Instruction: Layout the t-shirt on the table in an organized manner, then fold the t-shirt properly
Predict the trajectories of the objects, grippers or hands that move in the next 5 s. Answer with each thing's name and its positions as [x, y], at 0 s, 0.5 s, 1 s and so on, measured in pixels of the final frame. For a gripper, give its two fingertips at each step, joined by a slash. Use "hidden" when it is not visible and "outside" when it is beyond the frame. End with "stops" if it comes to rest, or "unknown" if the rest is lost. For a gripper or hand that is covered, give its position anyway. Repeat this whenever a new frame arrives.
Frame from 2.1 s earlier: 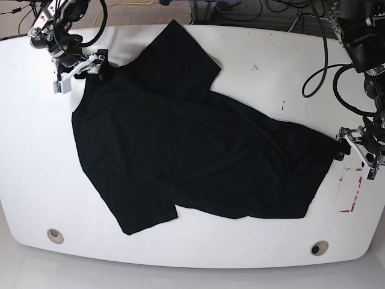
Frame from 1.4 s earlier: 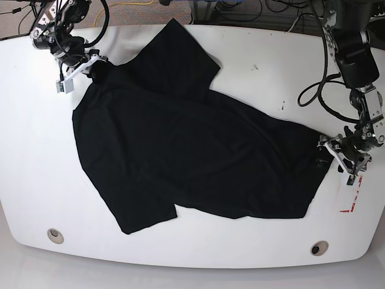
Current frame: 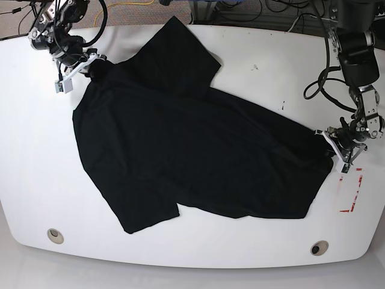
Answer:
black t-shirt: [184, 141] [181, 129] [178, 117] [176, 112] stops
robot's left gripper: [327, 154]/[323, 153] [336, 130]/[333, 129] [355, 91]/[351, 90] [349, 86]/[343, 83] [355, 109]/[332, 99] [349, 121]/[325, 111] [347, 121]/[323, 111] [341, 123]/[317, 112] stops
robot's right gripper: [98, 75]/[93, 74] [74, 70]/[70, 70] [64, 72]/[60, 73] [65, 73]/[61, 74] [74, 71]/[59, 75] [71, 78]/[47, 82] [75, 57]/[53, 54] [92, 50]/[72, 48] [110, 49]/[92, 47] [112, 46]/[108, 46] [108, 51]/[108, 51]

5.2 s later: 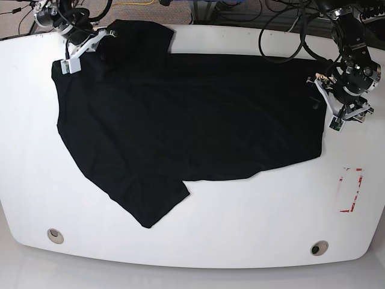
robot's left gripper: [339, 121]/[315, 110] [340, 121]/[317, 110] [340, 121]/[317, 110] [333, 121]/[310, 109] [333, 121]/[310, 109] [328, 122]/[306, 109] stops
robot's right gripper: [110, 62]/[110, 62] [108, 93]/[107, 93] [104, 108]/[104, 107] [109, 121]/[102, 120] [114, 104]/[94, 103] [113, 72]/[92, 73] [118, 71]/[99, 70] [131, 63]/[124, 63] [125, 71]/[123, 72] [127, 107]/[125, 108] [140, 117]/[123, 121]

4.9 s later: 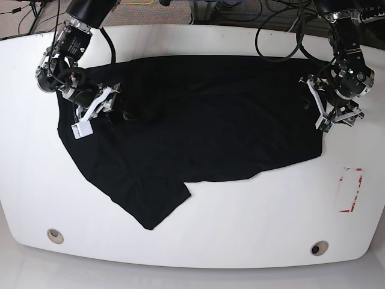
black t-shirt: [179, 119] [179, 119] [179, 119] [179, 119] [179, 119] [179, 119] [179, 119] [178, 116] [178, 106] [180, 97] [179, 96]
robot's left gripper: [328, 122]/[306, 109] [328, 122]/[306, 109] [328, 122]/[306, 109] [336, 119]/[312, 109] [342, 118]/[319, 110] [341, 113]/[318, 105] [333, 97]/[311, 90] [317, 93]/[307, 89] [325, 80]/[316, 75] [325, 73]/[316, 68] [335, 83]/[312, 69]
robot's right gripper: [136, 119]/[125, 122] [119, 109]/[99, 113] [93, 89]/[74, 91] [73, 85]/[59, 87] [78, 84]/[55, 85] [76, 87]/[60, 86] [73, 86]/[67, 86] [73, 84]/[67, 83] [72, 65]/[67, 65] [74, 58]/[68, 59] [81, 68]/[52, 73]

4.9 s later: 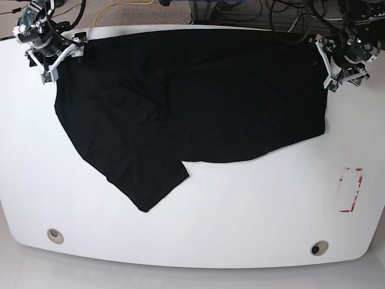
robot's left gripper: [335, 79]/[313, 65] [338, 104]/[314, 89] [346, 146]/[321, 132] [349, 162]/[324, 151] [352, 155]/[328, 147] [349, 144]/[326, 139] [337, 137]/[316, 133] [319, 138]/[309, 136] [308, 137]/[307, 137] [298, 131]/[297, 130] [272, 106]/[272, 105]
robot's right gripper: [82, 62]/[55, 66] [78, 93]/[48, 98] [85, 143]/[56, 145] [97, 165]/[71, 164] [104, 160]/[81, 158] [97, 157]/[94, 156] stops

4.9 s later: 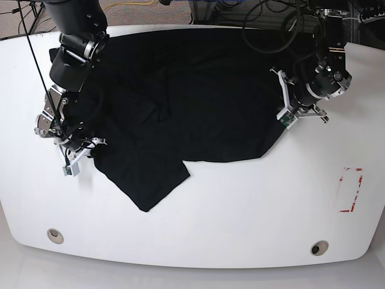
robot's left gripper: [278, 110]/[277, 109] [270, 99]/[269, 98] [268, 96]/[259, 82] [306, 120]/[294, 111] [303, 113]/[291, 105] [295, 107]/[284, 98] [291, 104]/[288, 102] [288, 112]/[287, 111] [286, 113]/[284, 112] [298, 124]/[297, 123] [313, 135]/[312, 135]

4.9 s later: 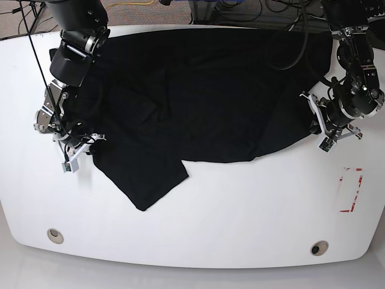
black t-shirt: [178, 96] [180, 98] [183, 99] [183, 99] [183, 99] [183, 99] [183, 99] [182, 99] [182, 100] [183, 103] [183, 107]
robot's left gripper: [311, 133]/[310, 132] [319, 148]/[319, 147] [324, 161]/[323, 160] [331, 170]/[318, 164] [329, 157]/[316, 153] [326, 154]/[312, 151] [312, 158]/[298, 155] [303, 156]/[303, 156] [307, 163]/[306, 163] [307, 171]/[307, 170] [308, 164]/[307, 164]
robot's right gripper: [97, 153]/[94, 153] [94, 155]/[91, 154] [94, 154]/[91, 154] [94, 154]/[91, 154] [94, 154]/[92, 154] [94, 154]/[92, 154] [94, 154]/[91, 154] [94, 154]/[91, 154] [93, 154]/[92, 154] [82, 164]/[81, 164] [68, 161]/[67, 161]

